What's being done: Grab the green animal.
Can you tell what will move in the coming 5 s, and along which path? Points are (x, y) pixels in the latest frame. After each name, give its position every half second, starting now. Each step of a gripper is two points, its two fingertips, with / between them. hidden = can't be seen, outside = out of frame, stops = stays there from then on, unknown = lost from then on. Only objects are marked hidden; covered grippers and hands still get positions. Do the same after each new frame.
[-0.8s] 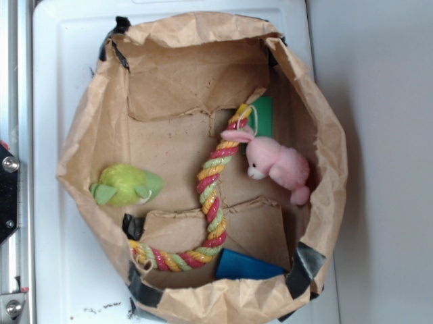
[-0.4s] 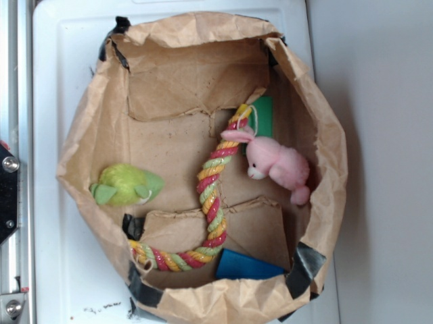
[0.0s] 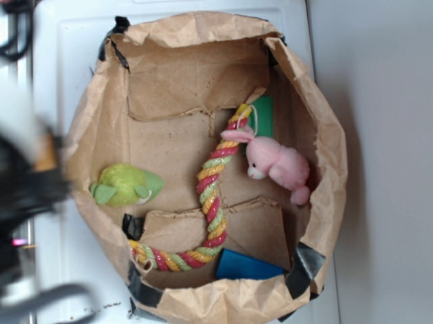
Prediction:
black robot gripper: outside outside (125, 220)/(131, 113) (128, 208)/(135, 112) (113, 203)/(120, 114) (112, 204)/(119, 118) (116, 207)/(124, 121) (123, 208)/(131, 123) (140, 208)/(147, 125) (123, 211)/(130, 130) (107, 214)/(115, 136)

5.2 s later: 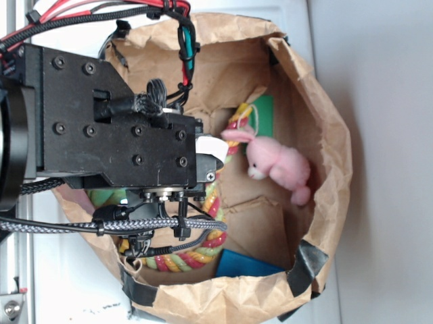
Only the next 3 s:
green plush animal: (123, 186) hidden hidden hidden hidden (140, 191) (141, 192)
black robot gripper: (103, 215)/(112, 138) (113, 222)/(121, 147) (117, 222)/(128, 157) (117, 216)/(126, 167) (124, 216)/(131, 171) (137, 224)/(143, 166) (135, 226)/(142, 163)

